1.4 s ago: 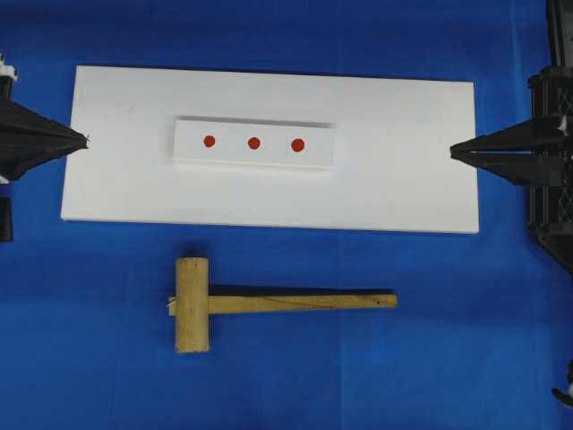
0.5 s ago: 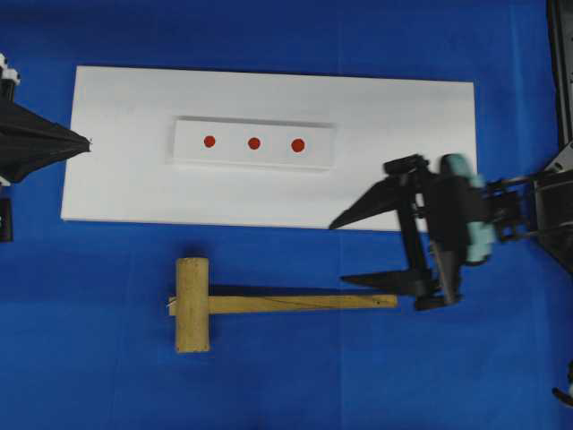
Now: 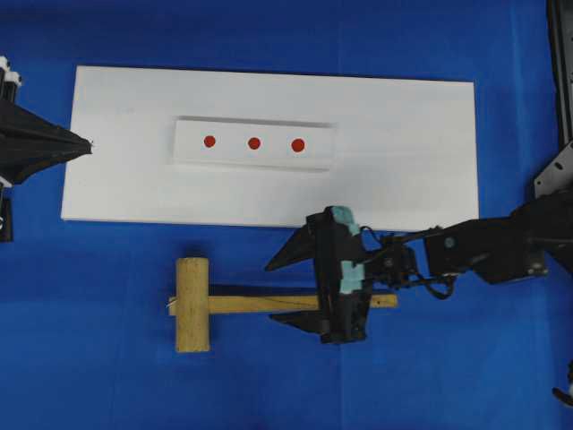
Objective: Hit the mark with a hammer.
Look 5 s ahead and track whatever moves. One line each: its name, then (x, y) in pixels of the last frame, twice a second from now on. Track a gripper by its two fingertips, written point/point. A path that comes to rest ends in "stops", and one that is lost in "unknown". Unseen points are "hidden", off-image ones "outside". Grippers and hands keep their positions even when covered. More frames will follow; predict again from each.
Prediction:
wooden hammer: (283, 305) (284, 303) (285, 302) (286, 300) (298, 277) (301, 188) (301, 148) (290, 129) (286, 118) stops
robot's left gripper: (88, 140)/(87, 145) (89, 143)/(88, 148) (89, 145)/(88, 150) (91, 147)/(90, 152) (89, 146)/(89, 151) (89, 146)/(89, 151) (89, 146)/(88, 151) (89, 146)/(88, 151) (89, 146)/(88, 151) (93, 113)/(83, 177) (148, 98)/(145, 168)
robot's right gripper: (272, 322)/(271, 262) (253, 330)/(257, 276) (250, 309)/(250, 300) (244, 308)/(245, 298) (251, 285)/(251, 274) (257, 184)/(258, 174) (258, 155)/(259, 143) (247, 128)/(246, 117) (245, 121)/(244, 112) stops

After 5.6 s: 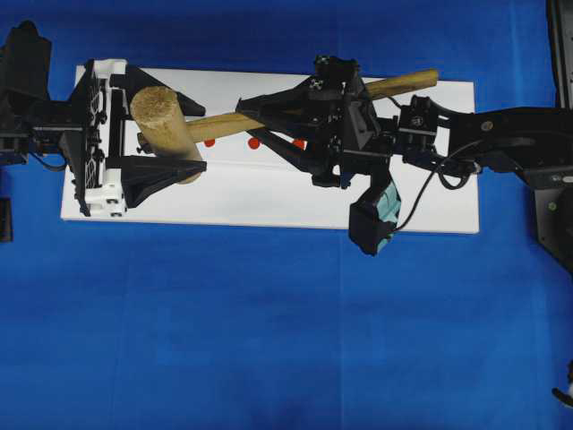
wooden hammer: (286, 118) (284, 120) (283, 121) (282, 126) (274, 138) (272, 142) (273, 145) (274, 149) (292, 146) (301, 143) (301, 123)
robot's left gripper: (208, 102)/(209, 169) (208, 121)/(210, 155) (207, 122)/(208, 156) (207, 122)/(208, 158) (199, 129)/(198, 169) (197, 134)/(196, 174) (197, 136)/(196, 176) (197, 129)/(195, 183) (158, 122)/(155, 190) (77, 120)/(70, 190) (80, 125)/(74, 193)
robot's right gripper: (246, 122)/(245, 113) (245, 124)/(244, 114) (244, 129)/(243, 115) (254, 160)/(248, 85) (268, 175)/(268, 97) (263, 164)/(266, 105) (264, 147)/(264, 140) (264, 150)/(265, 144) (280, 155)/(281, 149) (293, 154)/(293, 149) (292, 121)/(294, 115)

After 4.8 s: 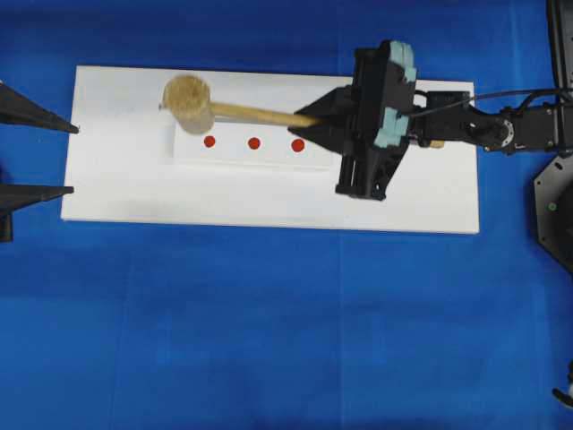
wooden hammer: (302, 117) (300, 131) (301, 136) (333, 118) (343, 136) (361, 141) (389, 129) (393, 133) (377, 140) (361, 147) (338, 153)
robot's right gripper: (292, 127)/(293, 121) (289, 133)/(291, 128) (292, 153)/(294, 148) (326, 126)/(328, 120) (332, 141)/(334, 136) (335, 149)/(337, 145) (388, 128)/(390, 123) (386, 166)/(388, 161) (387, 151)/(389, 146) (371, 151)/(373, 146) (295, 169)/(297, 163)

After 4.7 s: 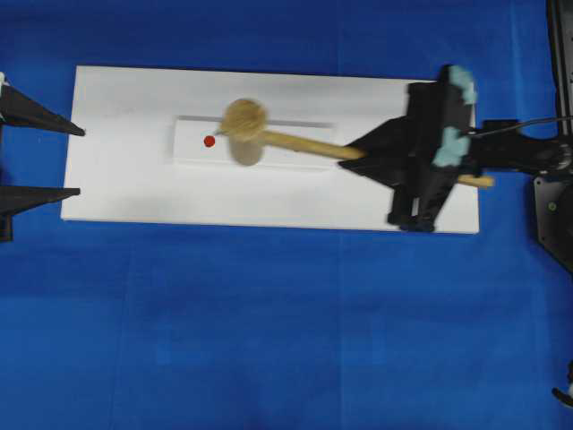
wooden hammer: (355, 150) (325, 155) (296, 160) (291, 162) (289, 165) (286, 169) (282, 172) (276, 175) (274, 177) (278, 176) (292, 169)
robot's left gripper: (86, 127)/(81, 195) (92, 125)/(87, 193) (164, 121)/(164, 194) (216, 122)/(217, 192) (218, 144)/(219, 180) (218, 146)/(218, 181) (215, 148)/(217, 177) (213, 167)/(219, 174) (211, 178)/(218, 184) (208, 177)/(216, 184) (188, 175)/(202, 188)
robot's right gripper: (339, 162)/(340, 157) (289, 170)/(290, 164) (282, 171)/(283, 166) (280, 173)/(281, 167) (278, 176)/(279, 170) (275, 186)/(281, 154) (271, 196)/(285, 129) (271, 195)/(283, 127) (271, 173)/(274, 151) (271, 177)/(272, 166) (282, 176)/(283, 165)

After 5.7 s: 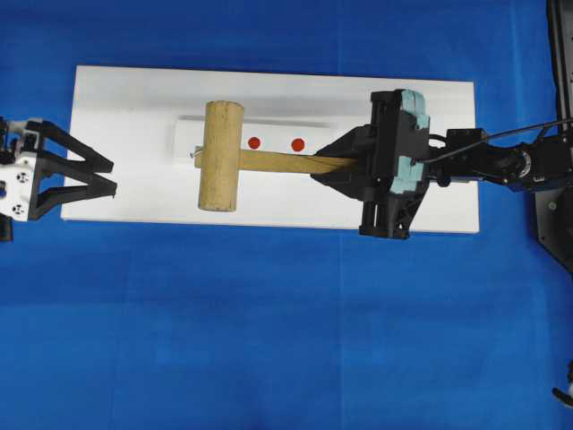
wooden hammer: (322, 162) (304, 237) (291, 278) (287, 296) (284, 305) stops
robot's left gripper: (116, 166)/(118, 189) (119, 151)/(115, 207) (116, 138)/(109, 206) (111, 137)/(104, 205) (111, 136)/(104, 205) (111, 137)/(104, 205) (111, 137)/(104, 205) (111, 137)/(104, 205) (111, 137)/(104, 205) (111, 136)/(104, 205) (94, 129)/(86, 201)
robot's right gripper: (314, 172)/(316, 162) (296, 243)/(297, 233) (280, 292)/(281, 281) (275, 304)/(277, 294) (271, 309)/(272, 300) (273, 316)/(274, 307) (271, 339)/(276, 283) (271, 334)/(275, 278) (273, 262)/(285, 210) (284, 208)/(296, 157) (351, 185)/(362, 130)

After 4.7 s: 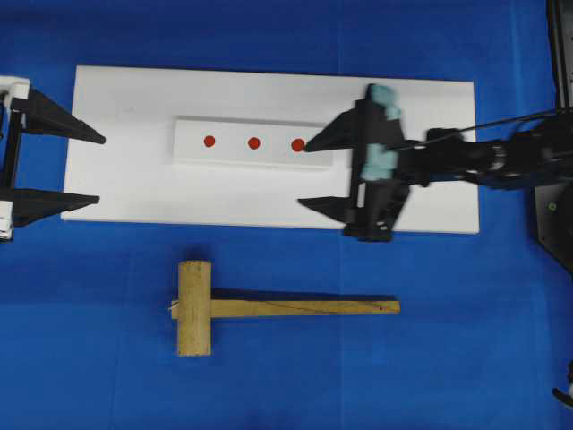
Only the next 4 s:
robot's left gripper: (107, 134)/(100, 203) (85, 127)/(77, 199) (67, 130)/(58, 203) (66, 143)/(56, 213) (66, 144)/(57, 213) (66, 145)/(56, 213) (67, 147)/(56, 216) stops
robot's right gripper: (298, 201)/(310, 149) (387, 179)/(396, 123) (452, 182)/(458, 132) (463, 186)/(468, 138) stops

